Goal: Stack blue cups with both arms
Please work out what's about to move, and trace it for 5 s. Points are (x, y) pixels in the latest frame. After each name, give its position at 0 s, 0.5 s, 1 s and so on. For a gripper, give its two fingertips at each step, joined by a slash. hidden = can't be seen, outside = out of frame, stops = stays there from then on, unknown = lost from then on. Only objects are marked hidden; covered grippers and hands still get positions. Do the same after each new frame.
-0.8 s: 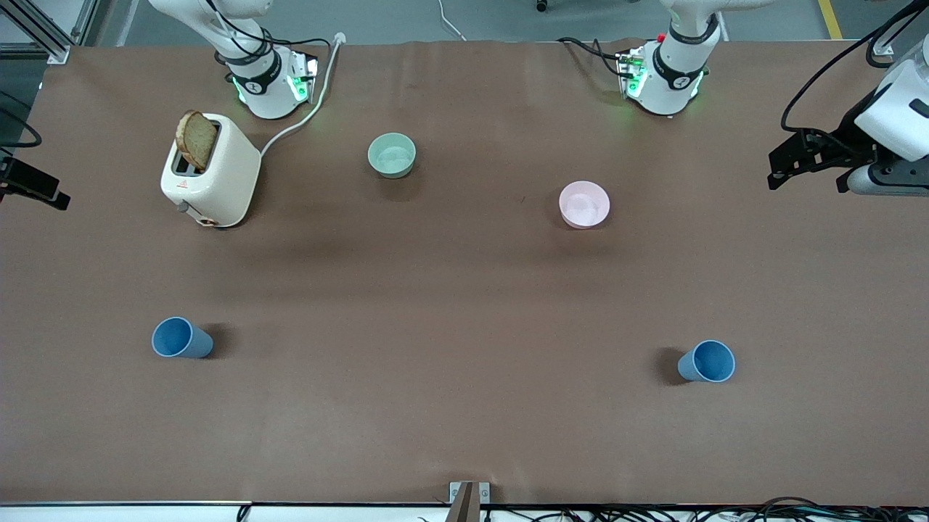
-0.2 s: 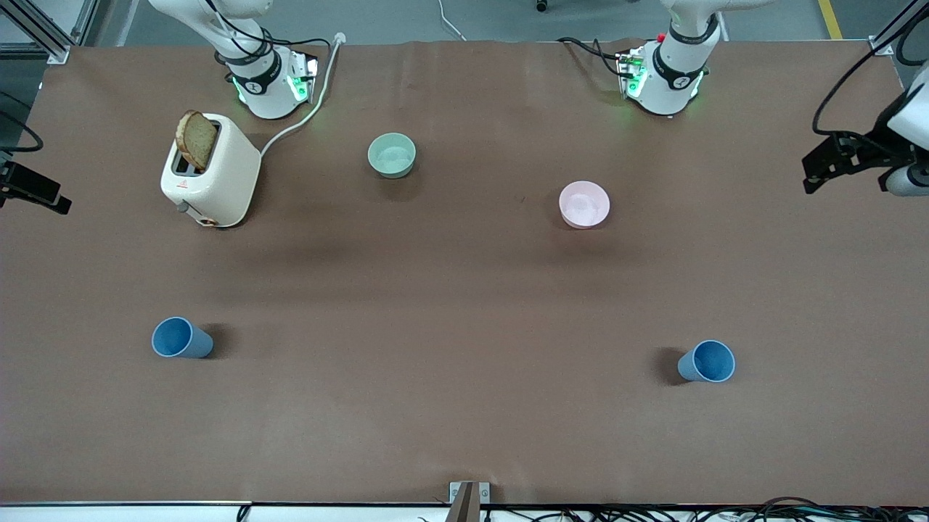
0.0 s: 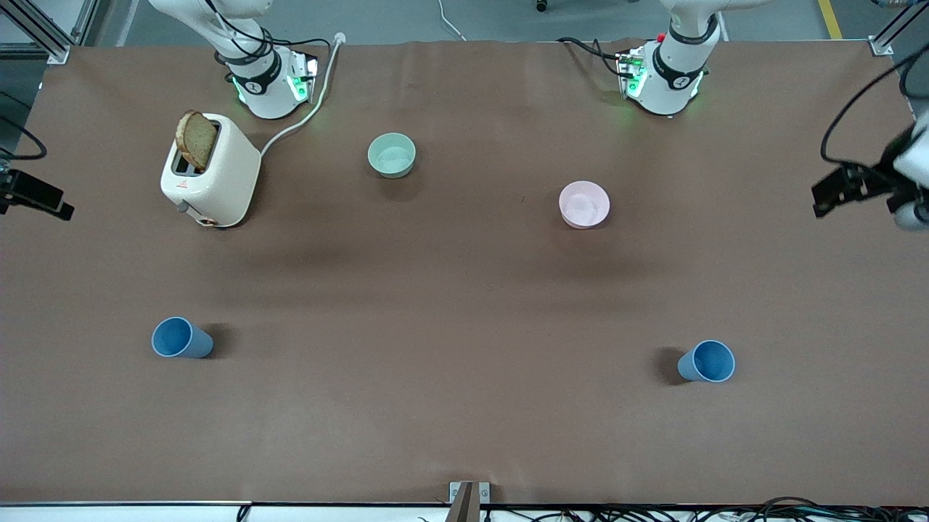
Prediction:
blue cup: (181, 338) (181, 338) (181, 338) (182, 338) (183, 339) (184, 344) (208, 344) (262, 335) (321, 317) (390, 285) (443, 266)
blue cup: (707, 362) (707, 362) (707, 362) (708, 365) (709, 368) (612, 331) (518, 297) (487, 286) (467, 280) stops
robot's left gripper: (819, 213)/(886, 209) (784, 306)/(833, 301) (734, 352)/(768, 342) (710, 362)/(734, 352) (720, 361)/(722, 360) (657, 343)/(659, 343) (505, 285)/(507, 285) (479, 277)/(484, 276) (472, 290)/(494, 284) (578, 301)/(625, 281) (770, 233)/(830, 214)
robot's right gripper: (10, 209)/(70, 215) (43, 294)/(97, 297) (97, 344)/(143, 346) (117, 349)/(160, 349) (146, 348)/(175, 348) (161, 350)/(163, 350) (161, 351)/(163, 351) (203, 346)/(205, 346) (313, 318)/(316, 318) (387, 283)/(389, 283) (429, 266)/(431, 266)

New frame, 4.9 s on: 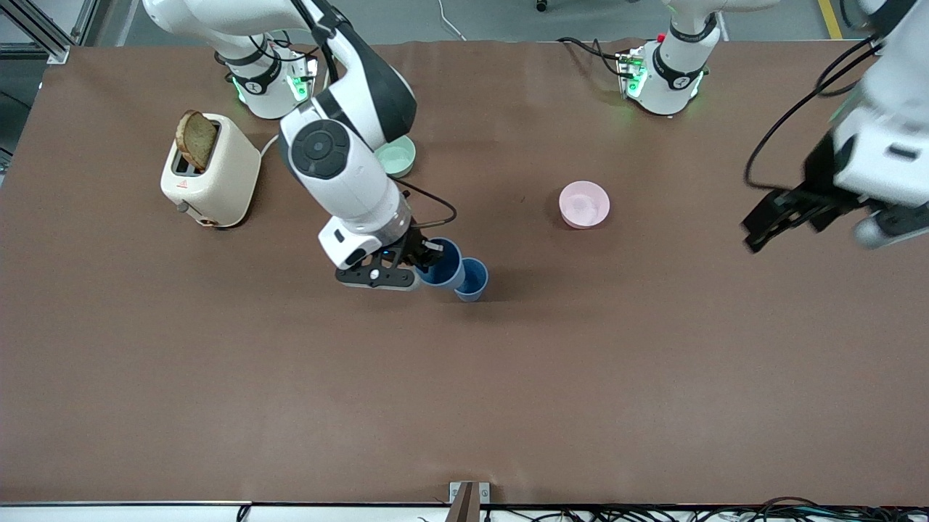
blue cup: (441, 265) (456, 269) (465, 271) (466, 270) (467, 267) (467, 263) (467, 268) (467, 277) stops
robot's left gripper: (752, 245)/(810, 227) (800, 210)/(864, 197) (743, 195)/(804, 193) (758, 176)/(818, 175) (761, 173)/(822, 175) (763, 173)/(824, 175) (763, 176)/(823, 177) (761, 178)/(821, 179) (763, 183)/(824, 184) stops
robot's right gripper: (423, 267)/(426, 268) (439, 270)/(442, 270) (441, 273)/(444, 273) (444, 275)/(447, 275) (447, 274)/(449, 274) (449, 267)/(451, 267) (447, 267)/(449, 267) (440, 269)/(459, 270) (335, 273)/(382, 284) (158, 245)/(206, 268) (36, 188)/(91, 203)

